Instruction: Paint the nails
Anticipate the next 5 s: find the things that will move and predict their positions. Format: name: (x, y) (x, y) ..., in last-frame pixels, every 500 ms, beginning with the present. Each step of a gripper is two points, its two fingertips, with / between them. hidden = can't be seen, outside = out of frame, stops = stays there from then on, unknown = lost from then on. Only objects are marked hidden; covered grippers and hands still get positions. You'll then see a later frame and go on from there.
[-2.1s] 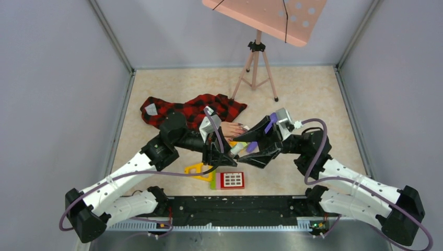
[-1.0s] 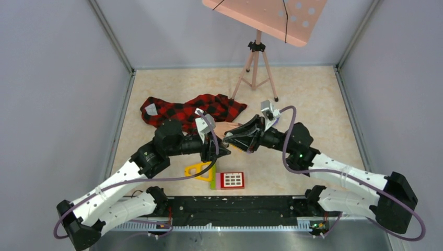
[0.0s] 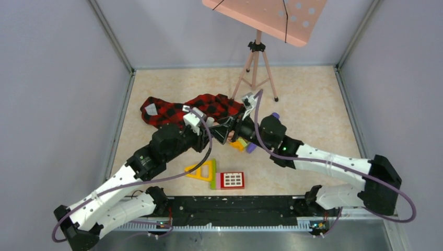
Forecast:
green nail polish bottle: (208, 125) (217, 126) (223, 139) (227, 151) (229, 158) (227, 155) (215, 139) hidden (209, 126) (215, 136) (224, 149)
robot's left gripper: (209, 130)/(214, 133) (221, 130)/(224, 134) (235, 157)/(233, 164) (236, 165)/(233, 171) (236, 166)/(233, 172) (235, 164)/(233, 170) (220, 142)/(223, 147) (204, 135)/(208, 138) (210, 132)/(214, 135) (222, 132)/(226, 137) (237, 162)/(236, 168)
robot's right gripper: (206, 130)/(217, 122) (225, 145)/(234, 128) (240, 166)/(237, 137) (233, 166)/(225, 146) (232, 165)/(226, 152) (226, 157)/(225, 152) (212, 137)/(213, 133) (199, 128)/(202, 126) (206, 131)/(219, 122) (231, 136)/(241, 125) (241, 162)/(234, 139)

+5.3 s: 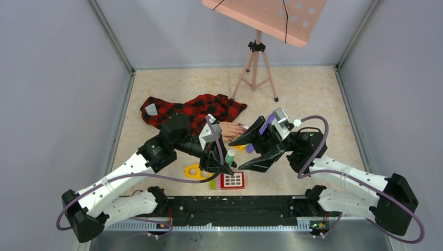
green nail polish bottle: (230, 158) (230, 158) (228, 150) (216, 135) (215, 132) (223, 138) (230, 152) (231, 157) (231, 157) (224, 143) (209, 128)
robot's left gripper: (236, 167)/(234, 173) (237, 168)/(235, 174) (235, 158)/(234, 164) (219, 138)/(223, 142) (216, 135)/(220, 139) (225, 136)/(228, 141) (235, 161)/(234, 167) (236, 167)/(234, 173) (236, 167)/(234, 172) (229, 148)/(230, 154) (209, 132)/(214, 136)
robot's right gripper: (239, 165)/(229, 144) (228, 159)/(225, 151) (225, 151)/(224, 146) (213, 131)/(215, 128) (211, 127)/(217, 123) (239, 118)/(255, 108) (237, 150)/(235, 128) (238, 164)/(229, 143) (229, 155)/(228, 153) (223, 140)/(224, 137) (207, 124)/(209, 122)

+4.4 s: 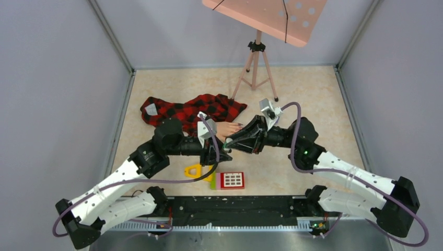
green nail polish bottle: (226, 146) (208, 128) (213, 129) (220, 136) (227, 146) (231, 152) (229, 148) (228, 144) hidden hidden (220, 126)
robot's left gripper: (231, 151)/(232, 157) (211, 132)/(215, 136) (216, 131)/(220, 135) (230, 138)/(232, 142) (236, 156)/(235, 161) (236, 163)/(234, 168) (235, 161)/(234, 167) (230, 148)/(231, 153) (212, 135)/(217, 138) (210, 132)/(215, 135) (218, 129)/(222, 133)
robot's right gripper: (226, 143)/(226, 140) (208, 124)/(210, 122) (210, 123)/(221, 116) (229, 125)/(242, 112) (240, 154)/(237, 130) (234, 162)/(229, 148) (230, 153)/(228, 148) (225, 141)/(225, 137) (210, 126)/(213, 125) (209, 123)/(213, 122) (228, 130)/(240, 119)

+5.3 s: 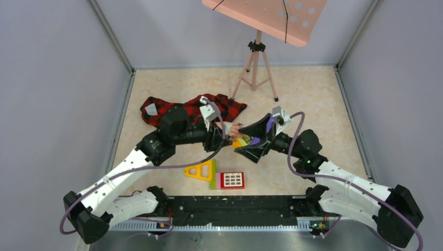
green nail polish bottle: (227, 131) (232, 150) (232, 153) (228, 148) (223, 139) (230, 135) (244, 128) hidden hidden hidden hidden
robot's left gripper: (230, 138)/(232, 142) (237, 160)/(236, 165) (237, 163)/(236, 168) (234, 153)/(234, 159) (224, 141)/(227, 146) (219, 126)/(231, 144) (182, 113)/(202, 120) (170, 120)/(190, 123) stops
robot's right gripper: (235, 148)/(239, 130) (241, 158)/(235, 135) (231, 155)/(228, 147) (227, 146)/(226, 141) (219, 134)/(219, 131) (229, 130)/(231, 127) (247, 118)/(251, 117) (261, 108)/(265, 108) stops

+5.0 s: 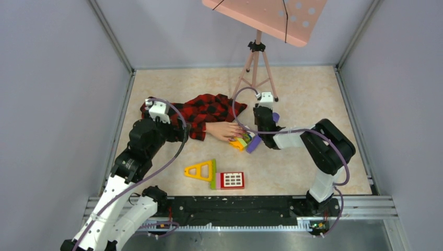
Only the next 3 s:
robot's left gripper: (168, 121)/(189, 124) (168, 121)/(189, 124) (166, 121)/(188, 124) (161, 121)/(182, 122) (143, 122)/(165, 118) (133, 128)/(157, 124) (134, 131)/(157, 126)
robot's right gripper: (260, 111)/(264, 111) (257, 112)/(266, 112) (252, 111)/(271, 110) (267, 105)/(287, 106) (298, 109)/(319, 115) (314, 112)/(337, 117) (317, 113)/(340, 118)

